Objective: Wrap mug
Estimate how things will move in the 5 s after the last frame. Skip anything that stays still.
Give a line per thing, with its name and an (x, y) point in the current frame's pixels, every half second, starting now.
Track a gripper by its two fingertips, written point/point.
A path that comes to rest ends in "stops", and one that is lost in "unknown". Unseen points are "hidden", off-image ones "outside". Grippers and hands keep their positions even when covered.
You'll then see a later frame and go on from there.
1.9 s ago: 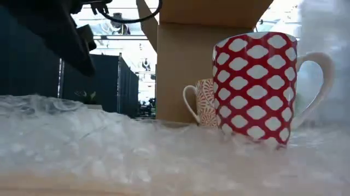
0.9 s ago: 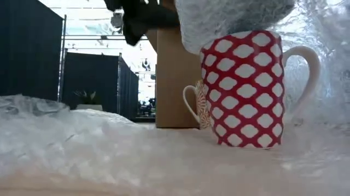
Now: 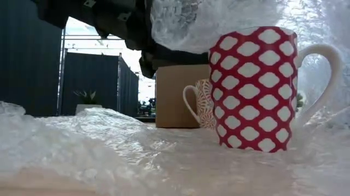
red and white lattice mug: (260, 88) (260, 88) (264, 88) (264, 88) (264, 88) (264, 88) (265, 88) (266, 88) (267, 88) (269, 88) (272, 88)
bubble wrap sheet: (227, 117) (230, 117) (232, 117) (232, 117) (235, 117) (235, 119) (236, 120) (237, 120) (238, 120) (241, 120) (242, 123)
left gripper: (243, 63)/(241, 35) (243, 63)/(241, 35) (227, 46)/(227, 27) (175, 72)/(176, 53) (223, 44)/(223, 25) (247, 53)/(244, 32) (248, 56)/(244, 37) (247, 55)/(242, 39) (246, 54)/(241, 41) (248, 54)/(246, 40) (249, 54)/(250, 39)
right gripper: outside (249, 30)/(262, 27) (254, 35)/(268, 33) (254, 35)/(268, 33) (256, 35)/(270, 33) (259, 35)/(273, 33) outside outside outside outside outside

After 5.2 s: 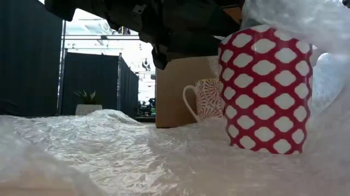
red and white lattice mug: (272, 88) (271, 87) (271, 87) (272, 86) (278, 82) (284, 80) (283, 80) (281, 80) (283, 80) (287, 81) (291, 82)
bubble wrap sheet: (241, 125) (225, 121) (227, 126) (230, 129) (229, 131) (227, 131) (233, 117) (229, 101) (224, 98) (222, 96) (217, 90)
left gripper: (250, 54)/(250, 39) (249, 53)/(249, 38) (249, 53)/(249, 38) (249, 54)/(249, 38) (238, 34)/(237, 24) (237, 4)/(234, 0) (255, 21)/(254, 7) (260, 32)/(260, 13) (264, 33)/(264, 14) (266, 33)/(266, 14) (267, 34)/(267, 15)

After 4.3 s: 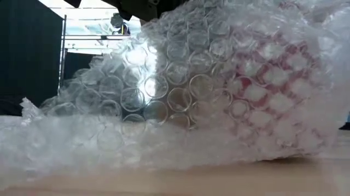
red and white lattice mug: (285, 80) (289, 82) (293, 83) (298, 84) (306, 83) (313, 82) stops
bubble wrap sheet: (224, 98) (219, 92) (214, 86) (213, 85) (224, 100) (233, 112) (235, 113) (238, 114) (241, 113) (243, 113) (246, 112)
left gripper: (265, 33)/(265, 14) (266, 34)/(266, 15) (267, 35)/(267, 16) (269, 36)/(269, 17) (273, 37)/(273, 18) (276, 38)/(276, 19) (276, 38)/(276, 19) (276, 38)/(276, 19) (278, 39)/(278, 20) (280, 40)/(280, 21) (282, 41)/(282, 22)

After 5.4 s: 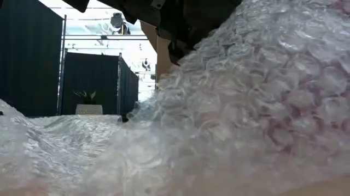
red and white lattice mug: (314, 82) (314, 82) (314, 82) (314, 82) (314, 82) (314, 82) (314, 82) (314, 82) (315, 82) (329, 85) (343, 84)
bubble wrap sheet: (249, 112) (243, 106) (242, 107) (242, 106) (244, 108) (246, 112) (246, 112) (246, 112) (245, 112) (245, 129) (246, 146)
left gripper: (278, 41)/(278, 22) (279, 40)/(279, 21) (279, 40)/(279, 21) (281, 40)/(281, 21) (283, 41)/(283, 22) (282, 42)/(282, 23) (282, 42)/(282, 23) (282, 42)/(282, 23) (283, 42)/(283, 22) (256, 23)/(255, 9) (183, 50)/(185, 45)
right gripper: outside outside outside outside outside outside outside outside outside (336, 46)/(347, 44) (344, 45)/(349, 42)

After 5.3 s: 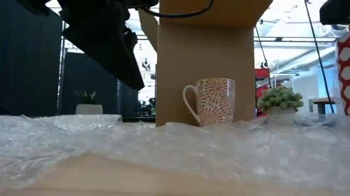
red and white lattice mug: (347, 82) (347, 82) (347, 82) (347, 83) (347, 85) (347, 87) (337, 97) (327, 95) (324, 95) (322, 95) (321, 94)
bubble wrap sheet: (246, 148) (246, 148) (246, 148) (264, 121) (283, 95) (301, 68) (307, 78) (300, 95) (293, 97) (286, 98) (278, 100)
left gripper: (139, 90)/(144, 86) (135, 109)/(142, 106) (130, 127)/(139, 126) (172, 85)/(180, 84) (215, 42)/(221, 42) (257, 0)/(262, 0) (273, 4)/(276, 0) (280, 16)/(282, 10) (285, 37)/(288, 30) (291, 58)/(294, 50) (294, 60)/(297, 51)
right gripper: (349, 44)/(349, 41) outside outside outside outside outside outside outside outside (309, 41)/(320, 38) (316, 41)/(326, 38)

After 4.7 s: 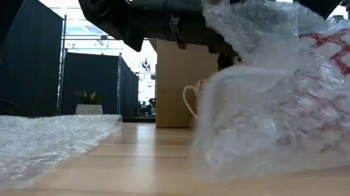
bubble wrap sheet: (282, 98) (276, 101) (276, 101) (271, 101) (268, 101) (275, 103) (290, 102) (303, 101) (304, 99) (295, 97) (293, 97)
left gripper: (293, 61)/(295, 53) (295, 60)/(298, 49) (295, 59)/(298, 44) (268, 35)/(268, 16) (197, 52)/(199, 47) (263, 29)/(263, 15) (298, 32)/(298, 14) (316, 40)/(316, 21) (317, 42)/(317, 23) (315, 48)/(315, 31) (314, 49)/(314, 33)
right gripper: (309, 41)/(320, 38) (320, 41)/(331, 38) (323, 41)/(334, 38) (328, 38)/(339, 35) (325, 38)/(336, 35) (325, 38)/(336, 35) (327, 38)/(338, 35) (328, 38)/(339, 35) (328, 38)/(339, 35) (322, 40)/(332, 38) (320, 41)/(331, 38)

